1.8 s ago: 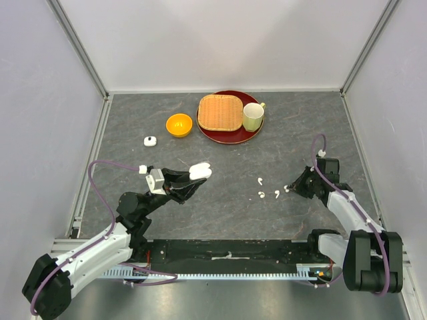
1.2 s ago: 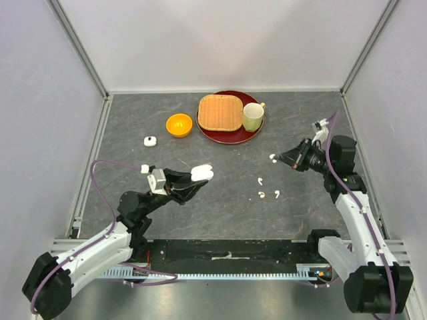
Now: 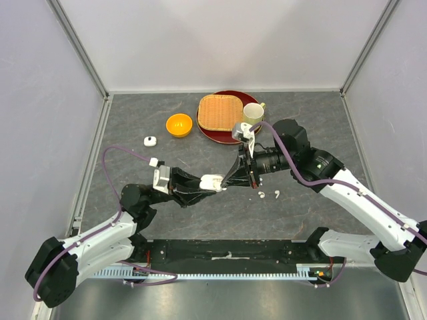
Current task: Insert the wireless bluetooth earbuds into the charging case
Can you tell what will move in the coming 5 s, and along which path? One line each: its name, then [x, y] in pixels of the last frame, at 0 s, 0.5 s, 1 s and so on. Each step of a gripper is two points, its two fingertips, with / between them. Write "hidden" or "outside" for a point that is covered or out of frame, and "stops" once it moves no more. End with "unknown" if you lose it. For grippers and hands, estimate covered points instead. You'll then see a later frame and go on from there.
white oval charging case: [211, 183] [211, 183] [211, 182] [211, 180] [211, 179] [211, 178] [210, 178] [210, 178] [208, 177] [206, 176] [204, 176]
white clip earbud: [222, 187] [221, 185] [219, 183] [218, 181] [217, 180] [216, 179] [216, 179] [216, 179] [214, 179] stops
robot's left gripper: [215, 184]/[216, 191] [216, 185]/[216, 192] [216, 184]/[216, 191] [215, 181]/[216, 188] [215, 181]/[216, 187] [215, 179]/[215, 186] [214, 180]/[215, 186] [213, 179]/[214, 186] [212, 178]/[213, 184] [210, 176]/[211, 182] [207, 177]/[208, 183]
robot's right gripper: [222, 183]/[222, 183] [221, 182]/[221, 182] [219, 180]/[219, 180] [220, 178]/[220, 178] [219, 177]/[219, 177] [218, 180]/[219, 175] [218, 177]/[218, 177] [217, 177]/[217, 177] [216, 181]/[217, 176] [219, 176]/[222, 166] [248, 148]/[261, 141]

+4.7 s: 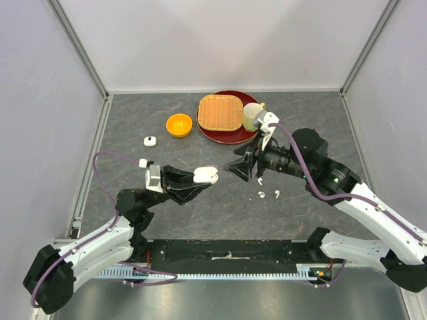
robot's right gripper: [225, 165]/[234, 151] [255, 154]/[267, 152] [260, 186]/[264, 186] [262, 191]/[266, 191] [263, 190]/[266, 190] [264, 192]/[267, 191] [264, 192]/[266, 192] [262, 193]/[265, 193] [260, 193]/[263, 193] [259, 193]/[259, 193] [257, 191]/[257, 191]

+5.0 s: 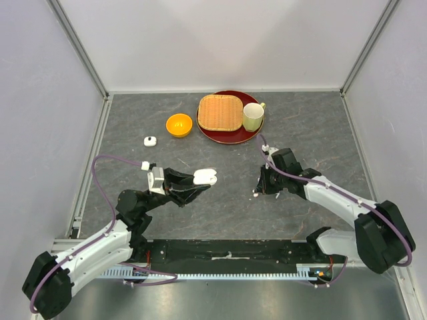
white oval charging case: [205, 177] [206, 177] [207, 179] [214, 189] [218, 195] stops
white clip earbud: [213, 179] [213, 179] [215, 181] [221, 193] [224, 200] stops
white clip earbud: [256, 193] [247, 172] [240, 172] [230, 182] [224, 193] [217, 196] stops
robot's left gripper: [208, 178]/[210, 184] [209, 178]/[210, 184] [210, 180]/[211, 186] [218, 190]/[217, 197] [221, 196]/[220, 203] stops
robot's right gripper: [256, 190]/[256, 190] [248, 169]/[248, 169] [243, 169]/[243, 169] [229, 180]/[229, 180] [223, 189]/[223, 189] [215, 193]/[215, 193] stops

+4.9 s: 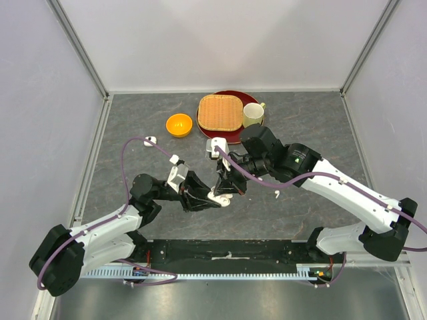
white oval charging case: [219, 197] [219, 193] [217, 189] [216, 189] [208, 183] [204, 183] [206, 185] [208, 185] [209, 183] [212, 175] [217, 178]
white clip earbud: [225, 202] [225, 198] hidden [222, 193] [216, 186] [212, 186] [213, 187] [215, 188] hidden hidden hidden
white clip earbud: [215, 195] [214, 193] [211, 188] [211, 190] [203, 185] [199, 185] [201, 186] [203, 186] hidden hidden hidden
robot's left gripper: [222, 198]/[221, 204] [222, 194]/[221, 200] [221, 190]/[221, 197] [219, 190]/[219, 197] [212, 184]/[213, 190] [208, 184]/[209, 190] [209, 185]/[210, 192] [211, 185]/[212, 191] [211, 183]/[212, 188] [212, 174]/[215, 177] [217, 180]/[221, 180]
robot's right gripper: [215, 192]/[215, 192] [213, 192]/[213, 187] [213, 192]/[215, 180] [220, 173]/[231, 154] [223, 157]/[244, 150] [219, 155]/[239, 151] [204, 169]/[222, 163] [204, 174]/[221, 167] [207, 175]/[225, 168] [227, 167]/[249, 167] [249, 165]/[271, 169]

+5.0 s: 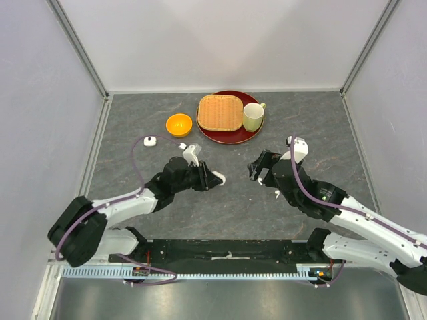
white oval charging case: [218, 178] [225, 174] stops
robot's left gripper: [218, 180]/[222, 180] [226, 176]/[230, 175] [229, 178]/[233, 177] [227, 178]/[235, 175] [219, 177]/[232, 174] [201, 166]/[217, 165] [148, 150]/[170, 145] [134, 139]/[155, 135] [140, 144]/[159, 140] [141, 143]/[157, 139] [144, 144]/[154, 141]
robot's right gripper: [250, 165]/[272, 169] [251, 166]/[273, 170] [253, 170]/[274, 174] [251, 172]/[273, 175] [250, 174]/[271, 176] stops

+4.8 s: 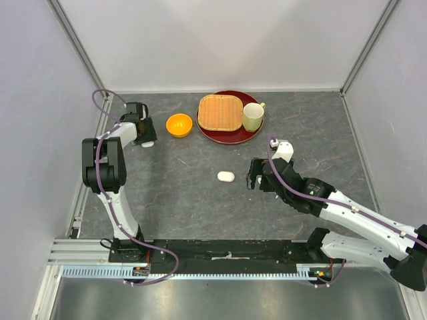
small white charging case: [147, 142] [162, 154] [186, 176] hidden hidden [213, 209] [213, 210] [214, 210] [216, 210] stops
robot's left gripper: [142, 143]/[154, 140] [152, 152]/[163, 148] [187, 171]/[197, 172] [200, 196]/[210, 202] [208, 200]/[222, 210] [202, 199]/[221, 203] [201, 211]/[220, 210] [202, 208]/[221, 205] [209, 205]/[224, 203] [213, 203]/[227, 202] [206, 203]/[223, 204]
robot's right gripper: [248, 176]/[270, 176] [247, 177]/[269, 176] [247, 174]/[269, 176] [251, 170]/[272, 175] [255, 169]/[276, 175] stops

